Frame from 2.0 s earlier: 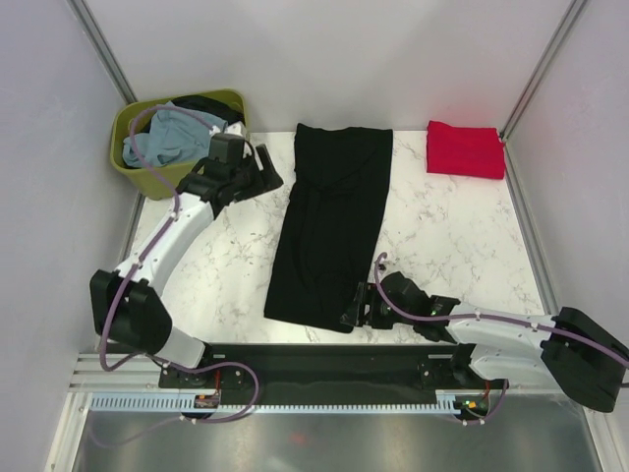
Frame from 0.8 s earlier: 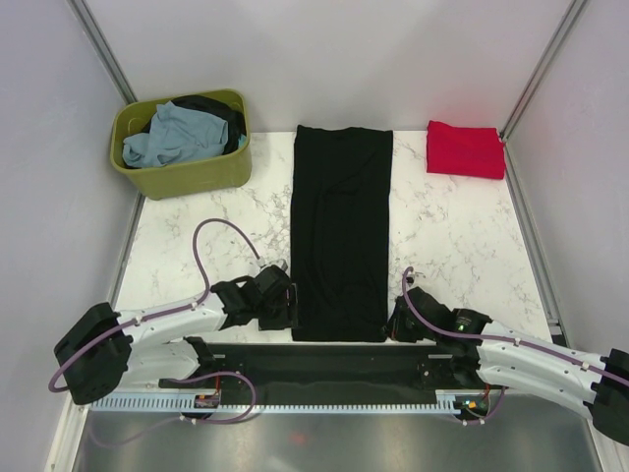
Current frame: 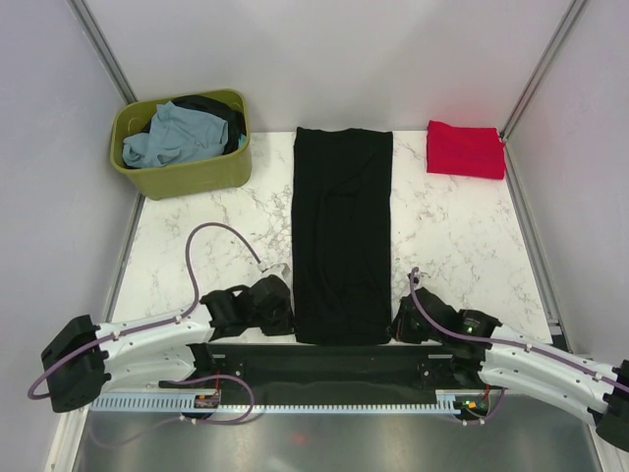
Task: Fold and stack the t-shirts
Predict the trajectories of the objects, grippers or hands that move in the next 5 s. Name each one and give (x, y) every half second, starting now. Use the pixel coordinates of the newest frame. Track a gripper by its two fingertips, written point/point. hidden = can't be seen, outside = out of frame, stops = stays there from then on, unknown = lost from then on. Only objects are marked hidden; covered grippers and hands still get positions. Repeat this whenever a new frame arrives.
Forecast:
black t-shirt with blue star: (342, 236) (342, 225) (343, 199) (343, 192) (343, 190) (343, 188) (343, 188) (343, 189) (343, 189) (338, 197) (336, 201)
robot's left gripper: (298, 329)/(298, 329) (297, 303)/(297, 303) (288, 216)/(288, 216) (301, 180)/(301, 180) (298, 174)/(298, 174) (301, 162)/(301, 162) (278, 154)/(304, 149) (286, 169)/(310, 165) (307, 234)/(326, 232) (300, 249)/(321, 248) (282, 240)/(308, 239)
robot's right gripper: (387, 332)/(387, 332) (390, 292)/(390, 292) (395, 217)/(395, 217) (396, 199)/(396, 199) (388, 185)/(388, 185) (390, 175)/(390, 175) (382, 147)/(405, 151) (387, 180)/(409, 185) (354, 185)/(371, 187) (347, 133)/(367, 137) (380, 196)/(404, 201)

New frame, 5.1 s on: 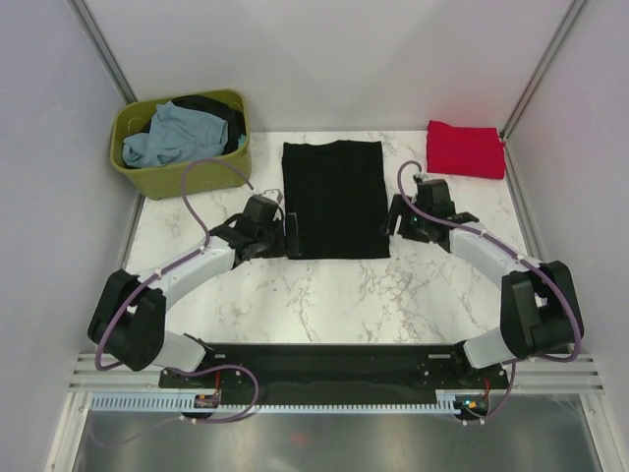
black t-shirt with blue star: (336, 201) (336, 201) (336, 201) (337, 205) (339, 230) (338, 235) (334, 235) (334, 224) (334, 222) (334, 221) (332, 216)
robot's left gripper: (276, 250)/(302, 248) (276, 259)/(300, 256) (285, 251)/(303, 248) (295, 253)/(295, 253) (298, 260)/(298, 260) (293, 232)/(293, 232) (285, 212)/(285, 212) (273, 199)/(291, 192) (266, 216)/(288, 210) (279, 223)/(295, 217) (294, 205)/(294, 205)
robot's right gripper: (382, 229)/(405, 234) (378, 247)/(396, 251) (383, 248)/(388, 249) (386, 254)/(386, 254) (403, 252)/(403, 252) (401, 227)/(401, 227) (383, 200)/(383, 200) (372, 179)/(394, 185) (372, 202)/(394, 208) (355, 192)/(372, 198) (359, 210)/(376, 216)

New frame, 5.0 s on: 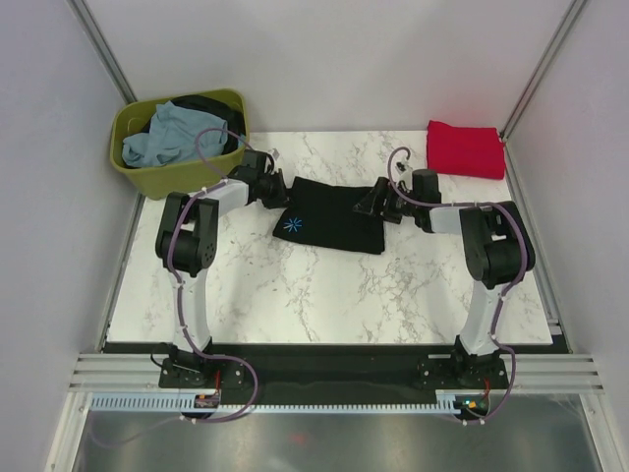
black t-shirt with blue star: (332, 216) (332, 216) (332, 216) (351, 216) (386, 192) (422, 163) (453, 138) (454, 136) (453, 131) (461, 126) (468, 145)
robot's left gripper: (294, 205)/(294, 205) (296, 204)/(296, 204) (296, 204)/(296, 204) (289, 213)/(303, 209) (284, 241)/(300, 243) (256, 263)/(272, 266) (258, 267)/(273, 269) stops
robot's right gripper: (357, 209)/(374, 215) (384, 200)/(403, 211) (364, 207)/(371, 209) (385, 207)/(385, 207) (425, 173)/(425, 173) (466, 126)/(466, 126) (471, 110)/(471, 110) (467, 106)/(467, 106) (465, 103)/(465, 103) (484, 104)/(506, 107) (502, 136)/(528, 149)

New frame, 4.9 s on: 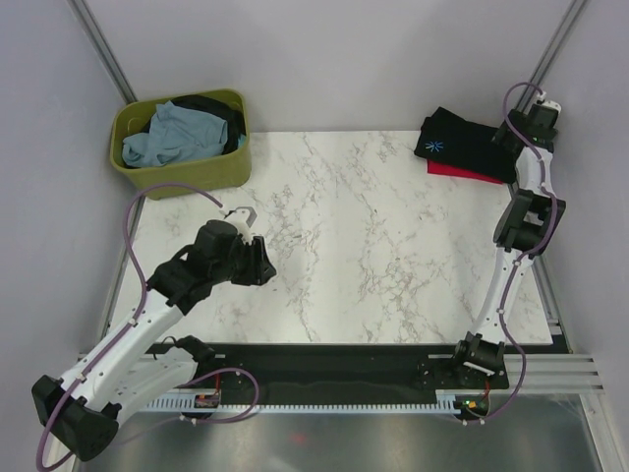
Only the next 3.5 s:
black t-shirt with blue star: (468, 145) (468, 145) (475, 150) (477, 156) (475, 156) stops
folded red t-shirt: (466, 153) (466, 154) (474, 156) stops
robot's right gripper: (503, 138)/(529, 151) (453, 96)/(480, 107) (422, 151)/(448, 159) (424, 151)/(451, 159) (415, 121)/(437, 131) (395, 126)/(413, 136) (410, 65)/(433, 74) (396, 195)/(424, 202)

